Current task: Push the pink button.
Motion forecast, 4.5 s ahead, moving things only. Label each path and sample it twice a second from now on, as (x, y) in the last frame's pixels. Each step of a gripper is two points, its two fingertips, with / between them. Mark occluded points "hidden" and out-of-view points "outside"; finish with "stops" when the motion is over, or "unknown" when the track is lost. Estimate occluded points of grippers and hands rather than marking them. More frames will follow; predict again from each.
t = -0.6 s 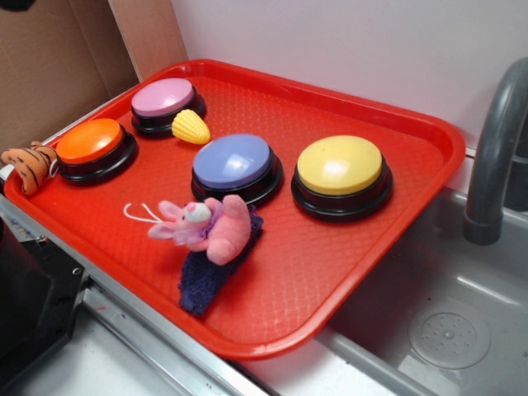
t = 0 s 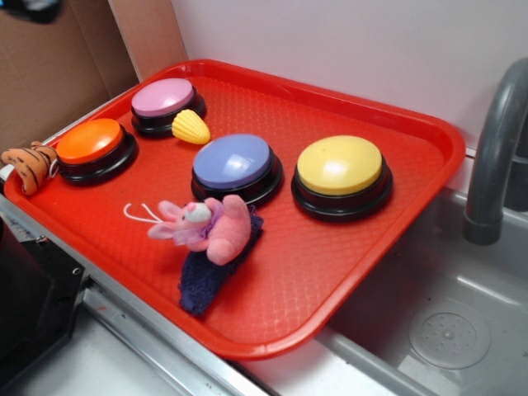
yellow toy corn piece: (191, 127) (191, 127) (191, 127) (191, 127) (191, 127) (191, 127) (192, 138) (208, 138) stops
robot's right gripper: (4, 15)/(48, 26) (126, 47)/(179, 53) (128, 75)/(178, 79) (122, 85)/(167, 91) (123, 86)/(169, 93) (147, 92)/(195, 104) (108, 79)/(156, 84) (75, 55)/(124, 53) (76, 46)/(128, 47) (66, 31)/(119, 34)

